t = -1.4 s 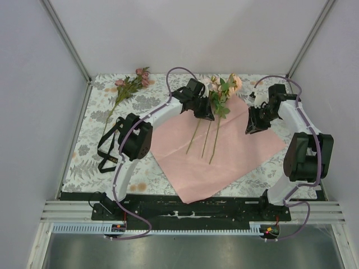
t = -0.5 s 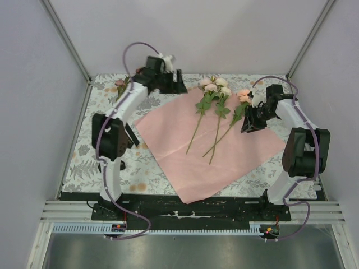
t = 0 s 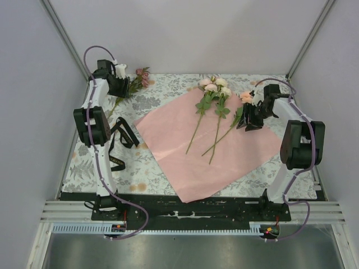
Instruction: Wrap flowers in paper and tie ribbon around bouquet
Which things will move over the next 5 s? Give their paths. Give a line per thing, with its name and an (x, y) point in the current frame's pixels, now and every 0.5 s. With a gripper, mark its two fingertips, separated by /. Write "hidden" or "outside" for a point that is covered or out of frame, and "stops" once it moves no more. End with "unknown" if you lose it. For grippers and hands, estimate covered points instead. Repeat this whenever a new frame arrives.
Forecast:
pale pink rose stem: (202, 112) (199, 113) (196, 114) (193, 114) stops
cream rose stem: (220, 116) (217, 116) (214, 116) stops
peach rose stem: (233, 120) (230, 120) (227, 119) (224, 118) stops
mauve flower sprig: (126, 92) (126, 92) (126, 92) (126, 92) (154, 91) (183, 89) (202, 92) (204, 105) stops
robot's left gripper: (120, 95)/(128, 97) (109, 103)/(118, 104) (108, 105)/(116, 107) (113, 107)/(119, 108) (113, 97)/(113, 97) (148, 74)/(148, 74) (198, 109)/(198, 109) (200, 123)/(200, 123) (190, 121)/(201, 119) (179, 180)/(176, 199) (191, 199)/(187, 211)
robot's right gripper: (237, 128)/(245, 130) (235, 121)/(242, 123) (233, 118)/(233, 118) (225, 117)/(225, 117) (221, 116)/(226, 117) (222, 115)/(227, 117) (221, 116)/(226, 117) (219, 114)/(224, 115) (219, 112)/(225, 112) (223, 123)/(233, 118) (226, 131)/(236, 126)

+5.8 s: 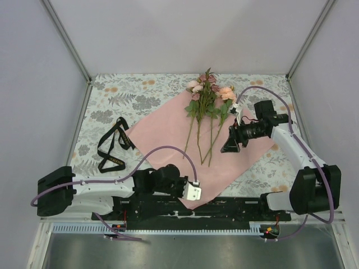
pink and purple wrapping paper: (201, 143) (201, 143) (201, 143) (201, 139) (202, 136) (202, 133) (202, 130) stops
robot's left gripper: (193, 189)/(193, 189) (193, 199)/(186, 214) (194, 197)/(194, 197) (194, 166)/(194, 166) (196, 153)/(196, 153) (190, 134)/(193, 143) (179, 134)/(185, 139) (184, 161)/(186, 161) stops
robot's right gripper: (221, 150)/(225, 144) (219, 153)/(223, 147) (219, 153)/(223, 147) (213, 153)/(217, 148) (202, 154)/(206, 152) (200, 148)/(200, 148) (199, 139)/(199, 139) (200, 133)/(200, 133) (200, 134)/(202, 133) (206, 122)/(219, 116) (189, 160)/(201, 160)

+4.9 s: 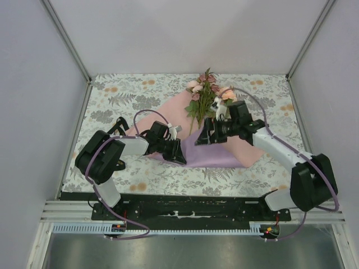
robot's left gripper: (184, 163)/(186, 163) (184, 163)/(186, 163) (183, 163)/(186, 163) (183, 163)/(185, 163) (182, 163)/(184, 162) (181, 163)/(184, 162) (181, 162)/(183, 162) (181, 163)/(184, 163) (185, 163)/(187, 163) (171, 165)/(174, 164) (162, 165)/(166, 163)
robot's right gripper: (195, 144)/(206, 142) (184, 164)/(195, 165) (196, 165)/(207, 167) (209, 161)/(221, 167) (221, 158)/(235, 167) (233, 160)/(250, 167) (223, 146)/(231, 146) (218, 165)/(220, 166) (220, 165)/(221, 165) stops

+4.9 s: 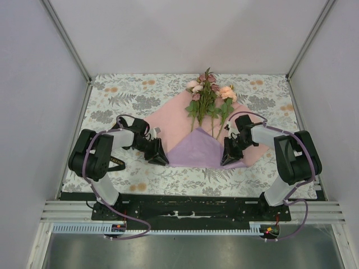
robot's left gripper: (164, 165)/(168, 163) (155, 165)/(160, 163) (169, 146)/(171, 146) (196, 163)/(197, 163) (188, 163)/(188, 163) (213, 157)/(214, 157) (216, 160)/(216, 160) stops
robot's right gripper: (221, 164)/(222, 164) (222, 163)/(223, 164) (210, 155)/(212, 155) (206, 165)/(207, 165) (223, 167)/(223, 167) (227, 167)/(227, 167) (231, 165)/(232, 166) (243, 167)/(243, 167) (263, 133)/(278, 137) (263, 131)/(274, 139) (250, 133)/(255, 142)

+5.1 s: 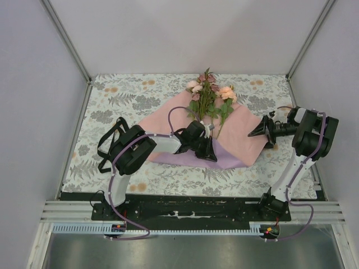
pink and purple wrapping paper: (202, 130) (200, 130) (194, 129) (190, 129) (186, 129) (183, 129) (180, 129) (179, 129) (178, 128) stops
cream rose stem: (211, 117) (211, 117) (211, 117) (211, 117) (211, 117) (211, 117) (209, 117) (206, 117) (203, 116) (201, 115) (200, 115)
peach rose stem: (223, 118) (223, 118) (223, 118) (222, 118) (221, 117) (220, 117) (217, 116) (213, 115) (210, 114) (208, 113) (207, 113)
mauve flower sprig: (204, 106) (204, 106) (204, 106) (204, 106) (204, 106) (204, 106) (203, 106) (200, 106) (197, 107) stops
robot's left gripper: (216, 160)/(216, 160) (216, 160)/(216, 160) (216, 160)/(216, 160) (214, 158)/(214, 158) (189, 139)/(198, 138) (169, 147)/(175, 148) (174, 149)/(174, 149) (174, 149)/(174, 149) (175, 149)/(175, 149) (161, 138)/(170, 138) (167, 137)/(177, 136)
robot's right gripper: (249, 135)/(253, 145) (250, 136)/(250, 136) (237, 127)/(237, 127) (215, 123)/(215, 123) (210, 124)/(210, 124) (206, 125)/(206, 125) (193, 121)/(193, 121) (183, 123)/(183, 123) (176, 126)/(176, 126) (176, 128)/(176, 128) (171, 121)/(176, 128)

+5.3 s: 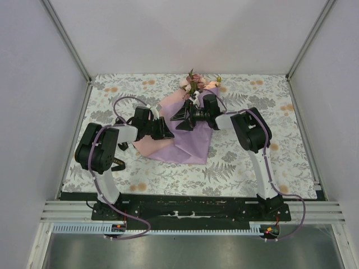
robot's left gripper: (171, 137)/(174, 136) (173, 137)/(173, 137) (168, 135)/(174, 131) (170, 122)/(176, 118) (173, 119)/(173, 119) (165, 122)/(165, 122) (159, 118)/(167, 114) (184, 139)/(186, 138) (177, 148)/(177, 148) (178, 149)/(178, 149) (181, 153)/(181, 153)
robot's right gripper: (171, 121)/(176, 128) (175, 126)/(182, 132) (180, 132)/(187, 138) (180, 131)/(186, 137) (180, 130)/(186, 135) (186, 138)/(189, 141) (190, 147)/(190, 147) (189, 146)/(189, 146) (190, 149)/(191, 149) (193, 159)/(194, 160) (196, 163)/(199, 164)

